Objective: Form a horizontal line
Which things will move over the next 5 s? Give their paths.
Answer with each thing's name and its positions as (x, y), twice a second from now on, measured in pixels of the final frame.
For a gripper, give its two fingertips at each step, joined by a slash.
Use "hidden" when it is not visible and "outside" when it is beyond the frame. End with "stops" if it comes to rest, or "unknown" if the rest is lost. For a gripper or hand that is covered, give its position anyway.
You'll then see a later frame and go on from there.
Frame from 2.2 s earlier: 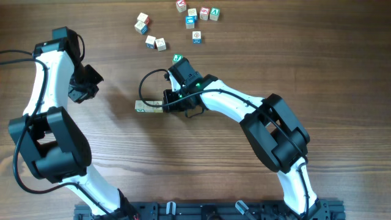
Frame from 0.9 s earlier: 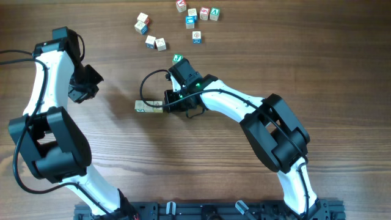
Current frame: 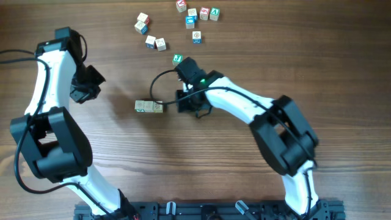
left gripper: (80, 101)/(100, 82) (81, 109)/(106, 97) (82, 116)/(112, 112) (97, 126)/(130, 118) stops
right gripper: (179, 109)/(179, 105) (231, 120)/(234, 115) (283, 131)/(288, 126) (291, 94)/(299, 103) (296, 92)/(304, 100) (333, 94)/(359, 108) (336, 106)/(364, 116) (325, 108)/(351, 109) (306, 107)/(330, 110) (295, 106)/(318, 114) (294, 106)/(318, 114)

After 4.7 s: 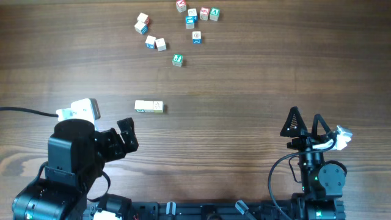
left gripper: (97, 126)/(130, 119) (97, 126)/(131, 119) (98, 126)/(131, 119) (100, 128)/(133, 123) (101, 119)/(135, 116) (103, 114)/(136, 113) stops
right gripper: (294, 106)/(318, 114) (294, 106)/(318, 114) (294, 106)/(318, 114) (294, 106)/(318, 114) (294, 106)/(318, 114) (294, 106)/(318, 114) (294, 106)/(318, 114) (293, 107)/(318, 113) (288, 109)/(317, 112) (284, 111)/(318, 111) (284, 111)/(318, 111)

